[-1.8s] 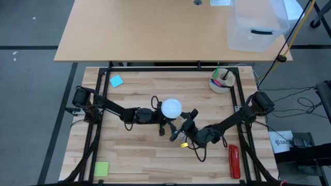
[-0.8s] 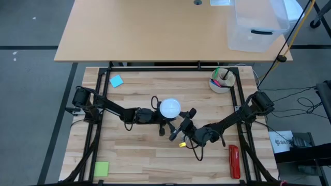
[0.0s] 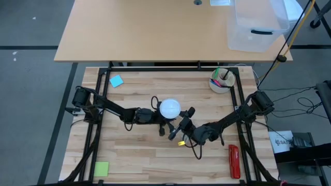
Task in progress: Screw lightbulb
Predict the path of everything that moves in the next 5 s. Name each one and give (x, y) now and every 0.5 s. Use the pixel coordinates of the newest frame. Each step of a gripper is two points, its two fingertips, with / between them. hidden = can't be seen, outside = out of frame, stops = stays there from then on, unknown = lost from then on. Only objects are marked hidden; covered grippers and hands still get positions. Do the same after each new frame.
white lightbulb: (170, 108) (170, 107) (169, 107) (169, 107) (170, 109) (169, 111) (168, 115) (166, 119) (168, 120) (170, 120) (170, 121)
round wooden lamp base with black socket: (169, 123) (169, 123) (169, 122) (169, 122) (169, 123) (168, 125) (167, 128) (167, 130) (168, 131) (168, 133) (168, 134)
robot's left gripper: (175, 117)/(175, 118) (175, 117)/(175, 118) (175, 117)/(175, 117) (175, 117)/(175, 118) (175, 117)/(175, 118) (175, 122)/(175, 123) (174, 127)/(174, 128) (173, 132)/(173, 132) (173, 133)/(172, 134) stops
robot's right gripper: (164, 118)/(171, 109) (166, 113)/(174, 105) (166, 111)/(171, 105) (165, 110)/(171, 104) (162, 109)/(168, 103) (162, 113)/(165, 107) (160, 118)/(162, 111) (158, 124)/(158, 118) (161, 128)/(159, 122) (165, 129)/(161, 124) (164, 129)/(161, 123)

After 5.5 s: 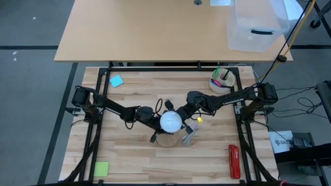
white lightbulb: (171, 122) (169, 121) (169, 121) (169, 123) (170, 123) (170, 122) (169, 122) (169, 122) (171, 117) (171, 111) (170, 109)
round wooden lamp base with black socket: (168, 134) (167, 134) (167, 134) (167, 135) (167, 135) (167, 135) (167, 135) (167, 134) (169, 130) (170, 126) (169, 124)
robot's left gripper: (172, 136)/(171, 136) (171, 136)/(171, 137) (171, 136)/(171, 137) (172, 135)/(171, 136) (172, 135)/(171, 136) (172, 134)/(171, 135) (172, 134)/(172, 135) (173, 132)/(172, 133) (174, 127)/(174, 128) (174, 121)/(174, 122) (174, 118)/(174, 119)
robot's right gripper: (166, 131)/(162, 125) (163, 130)/(158, 121) (162, 130)/(159, 119) (167, 128)/(166, 117) (169, 130)/(169, 118) (172, 127)/(175, 116) (185, 127)/(191, 117) (184, 130)/(190, 121) (173, 127)/(178, 118) (168, 119)/(174, 110) (165, 113)/(170, 104)

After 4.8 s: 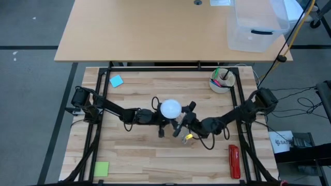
white lightbulb: (171, 109) (170, 110) (169, 111) (168, 115) (167, 119) (167, 121) (171, 121) (172, 119) (174, 117) (177, 113) (180, 110)
round wooden lamp base with black socket: (170, 124) (169, 124) (169, 125) (168, 127) (168, 130) (168, 131) stops
robot's left gripper: (174, 119)/(174, 120) (174, 119)/(174, 120) (174, 123)/(174, 124) (174, 128)/(173, 129) (173, 132)/(172, 133) (172, 134)/(172, 135) (171, 135)/(171, 136) (171, 135)/(171, 136) (172, 133)/(171, 134) (174, 130)/(173, 133) (172, 127)/(170, 135)
robot's right gripper: (166, 114)/(172, 105) (164, 114)/(168, 107) (163, 115)/(166, 109) (164, 120)/(166, 114) (163, 125)/(163, 119) (164, 129)/(162, 122) (168, 130)/(164, 124) (169, 129)/(165, 123) (166, 120)/(164, 114) (173, 116)/(171, 109) (177, 117)/(176, 110)

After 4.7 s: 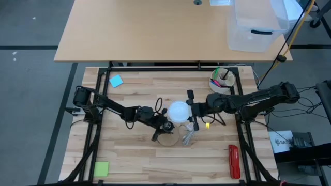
white lightbulb: (179, 112) (180, 109) (183, 105) stops
robot's left gripper: (174, 129)/(173, 134) (170, 126)/(167, 134) (159, 115)/(159, 124) (149, 113)/(149, 123) (139, 118)/(139, 123) (136, 124)/(136, 124) stops
robot's right gripper: (175, 117)/(174, 110) (179, 114)/(179, 107) (183, 110)/(184, 104) (181, 111)/(182, 106) (181, 109)/(183, 104) (181, 111)/(182, 106) (182, 111)/(183, 106) (181, 113)/(183, 109) (181, 114)/(182, 109) (181, 114)/(183, 109) (182, 112)/(183, 105)

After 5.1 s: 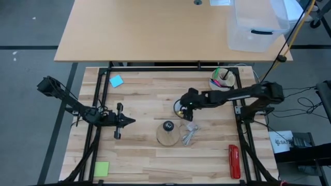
white lightbulb: (182, 106) (183, 103) (184, 102) (185, 101) (184, 102) (182, 105) (180, 110) (179, 113) stops
robot's left gripper: (136, 122)/(136, 122) (135, 120)/(135, 120) (133, 118)/(133, 118) (131, 112)/(131, 112) (129, 112)/(129, 112) (130, 114)/(130, 114) (131, 118)/(131, 118) (132, 116)/(132, 116) (133, 112)/(133, 112) (133, 114)/(133, 114) (133, 107)/(133, 107)
robot's right gripper: (181, 110)/(183, 103) (191, 101)/(192, 91) (208, 99)/(208, 98) (211, 101)/(211, 101) (211, 106)/(211, 106) (210, 109)/(210, 109) (209, 113)/(209, 113) stops

